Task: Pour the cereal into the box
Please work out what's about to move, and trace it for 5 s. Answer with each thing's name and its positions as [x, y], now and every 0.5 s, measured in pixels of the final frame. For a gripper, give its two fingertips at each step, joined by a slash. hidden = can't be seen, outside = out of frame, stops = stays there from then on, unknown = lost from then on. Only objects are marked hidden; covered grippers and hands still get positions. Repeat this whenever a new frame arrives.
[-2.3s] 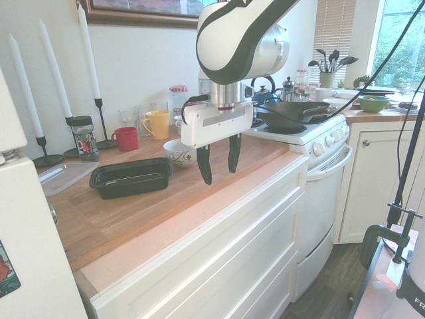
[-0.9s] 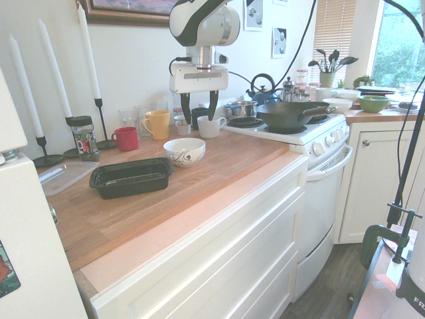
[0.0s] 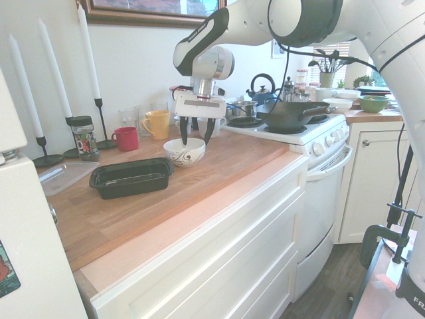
white patterned bowl: [185, 152] [185, 152] [184, 152] [182, 152] [177, 151] [174, 147] [175, 130] [159, 118] [142, 134] [147, 132] [148, 136]
tan cereal pieces: hidden hidden hidden hidden hidden hidden hidden hidden [140, 143] [147, 141] [149, 146]
gripper: [205, 143]/[185, 143] [201, 153]/[182, 151] [199, 155]/[184, 153] [194, 155]/[187, 154] [192, 153]/[188, 153] [190, 147]/[188, 146] [192, 129]/[190, 129] [176, 115]/[173, 115] [162, 127]/[160, 128] [165, 119]/[163, 120] [162, 118]/[160, 120]

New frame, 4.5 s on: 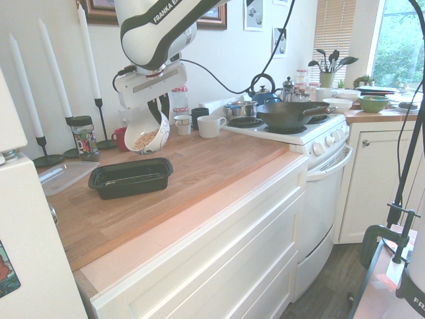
white patterned bowl: [147, 132] [148, 136] [152, 137] [143, 142] [143, 139] [142, 135] [142, 131] [146, 136] [147, 125] [154, 110] [173, 115]
tan cereal pieces: [147, 141] [149, 146] [153, 147] [142, 160] [138, 170] [134, 178] stops
gripper: [165, 119]/[163, 120] [162, 118]/[160, 120] [161, 114]/[160, 117] [148, 116]/[147, 119] [145, 114]/[144, 117] [144, 106]/[143, 109] [141, 103]/[140, 106] [143, 106]/[142, 110] [147, 102]/[146, 105] [169, 90]/[167, 92] [194, 110]/[191, 111]

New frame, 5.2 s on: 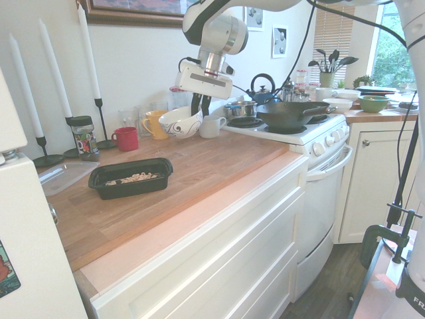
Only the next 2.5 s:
white patterned bowl: [181, 122] [194, 126] [193, 137] [193, 144] stops
gripper: [198, 122]/[196, 121] [209, 127]/[207, 126] [209, 139]/[207, 139] [206, 147]/[205, 146] [205, 147]/[203, 147] [206, 148]/[197, 145]

